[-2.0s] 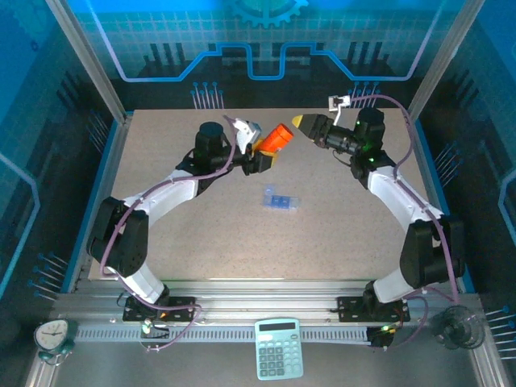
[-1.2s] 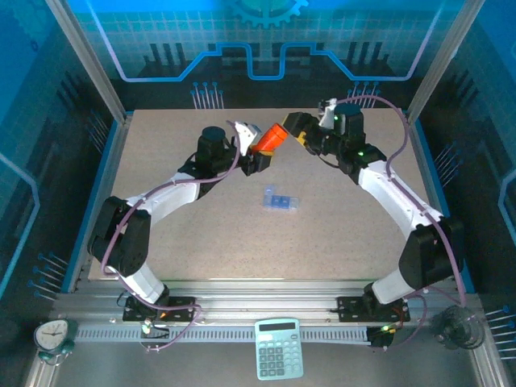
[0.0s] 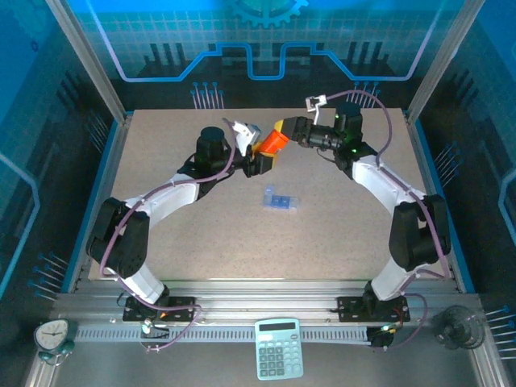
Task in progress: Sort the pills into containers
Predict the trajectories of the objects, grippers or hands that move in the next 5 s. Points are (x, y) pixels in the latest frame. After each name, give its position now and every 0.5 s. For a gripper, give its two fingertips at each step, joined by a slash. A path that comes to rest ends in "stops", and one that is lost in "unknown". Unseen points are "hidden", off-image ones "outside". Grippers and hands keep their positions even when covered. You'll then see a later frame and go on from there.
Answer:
orange pill bottle: (270, 144) (275, 147) (275, 149) (272, 148) (272, 147) (273, 149) (274, 151) (275, 152) (276, 152) (278, 154) (279, 155)
orange bottle cap: (281, 133) (286, 136) (286, 139) (284, 138) (283, 136) (285, 139) (286, 141) (287, 142) (287, 143) (290, 145) (290, 146)
robot's left gripper: (268, 148)/(276, 157) (268, 149)/(277, 159) (270, 150)/(279, 161) (268, 150)/(277, 161) (268, 151)/(275, 161) (267, 153)/(276, 163) (268, 155)/(277, 166) (266, 154)/(275, 164) (270, 156)/(278, 166) stops
robot's right gripper: (276, 126)/(282, 130) (298, 124)/(309, 136) (283, 130)/(294, 142) (281, 133)/(288, 138) (287, 126)/(296, 132) (294, 124)/(304, 137) (279, 131)/(289, 142) (278, 133)/(284, 138) (286, 125)/(293, 132) (289, 126)/(302, 140) (285, 134)/(296, 146)

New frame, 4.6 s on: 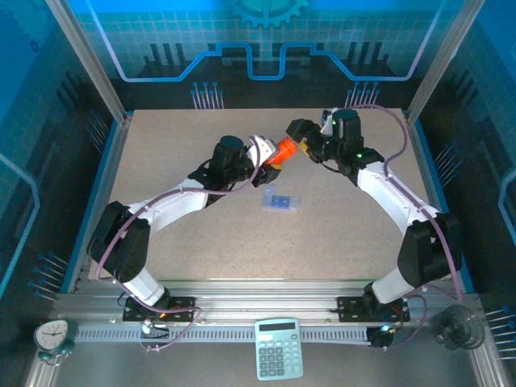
robot's right gripper: (287, 130)/(299, 144) (284, 136)/(294, 148) (285, 140)/(292, 148) (287, 130)/(294, 136) (294, 127)/(305, 140) (286, 139)/(294, 148) (285, 137)/(290, 142) (288, 130)/(294, 136) (288, 134)/(299, 146) (287, 140)/(293, 146) (291, 139)/(295, 140)

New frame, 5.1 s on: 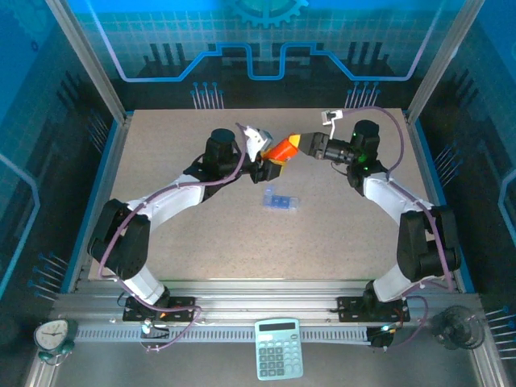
orange bottle cap: (293, 143) (295, 142) (296, 141) (293, 141) (291, 140) (289, 139) (291, 138) (295, 144) (296, 143) (300, 137) (304, 131)
robot's right gripper: (292, 139)/(295, 139) (298, 129)/(304, 133) (294, 131)/(304, 143) (289, 137)/(298, 148) (288, 137)/(294, 144) (287, 135)/(291, 137) (295, 129)/(306, 141) (289, 136)/(300, 149) (291, 140)/(297, 147) (292, 138)/(297, 140) (299, 129)/(303, 130)

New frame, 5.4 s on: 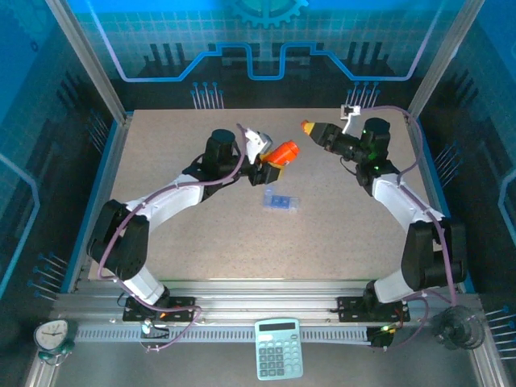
orange pill bottle: (281, 155) (266, 158) (258, 158) (251, 161) (248, 167) (251, 168) (253, 175) (254, 187) (255, 194) (256, 197) (257, 199)
orange bottle cap: (307, 127) (335, 169) (339, 190) (340, 195) stops
robot's left gripper: (276, 159)/(283, 169) (260, 162)/(270, 171) (253, 164)/(263, 171) (245, 168)/(256, 175) (242, 174)/(253, 181) (244, 176)/(255, 183) (244, 178)/(254, 185) (246, 193)/(257, 199) (249, 203)/(259, 209) stops
robot's right gripper: (307, 127)/(312, 130) (331, 165)/(340, 170) (336, 186)/(348, 191) (328, 186)/(350, 194) (333, 176)/(361, 182) (328, 163)/(356, 168) (307, 170)/(332, 173) (295, 188)/(317, 189) (294, 188)/(311, 189) (296, 189)/(308, 190) (294, 195)/(305, 195)

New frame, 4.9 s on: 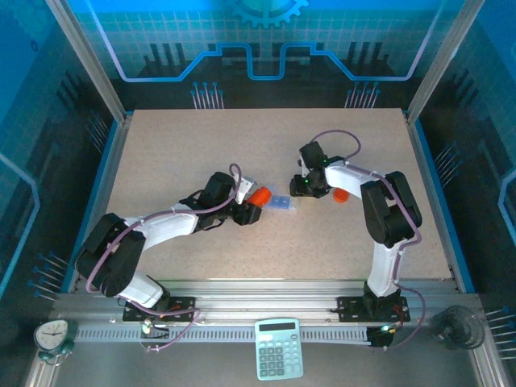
robot's right gripper: (294, 193)/(305, 193) (293, 195)/(306, 196) (290, 194)/(309, 194) (291, 201)/(310, 201) stops

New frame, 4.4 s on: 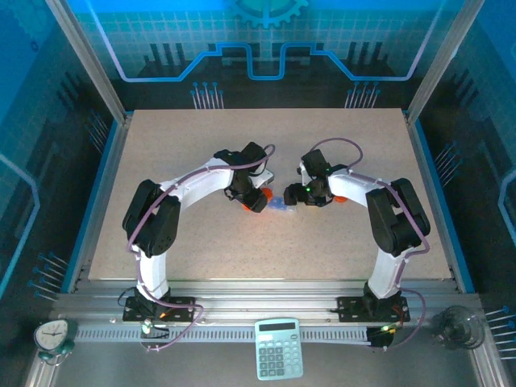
orange pill bottle: (258, 199) (258, 200) (259, 200) (258, 200) (262, 191) (269, 171) (279, 148) (284, 142) stops
robot's left gripper: (248, 201)/(259, 208) (248, 202)/(259, 210) (248, 203)/(259, 211) (246, 207)/(257, 214) (252, 199)/(262, 206) (262, 177)/(272, 185) (275, 148)/(284, 158) (279, 143)/(288, 155) (281, 142)/(290, 154) (280, 143)/(289, 156) (280, 146)/(289, 159)
robot's right gripper: (288, 202)/(307, 202) (288, 202)/(307, 202) (288, 202)/(307, 202) (288, 202)/(307, 202) (287, 201)/(307, 202) (298, 180)/(318, 183) (327, 179)/(349, 185) (330, 189)/(352, 194) (329, 189)/(350, 192) (329, 195)/(347, 197) (332, 195)/(345, 197)

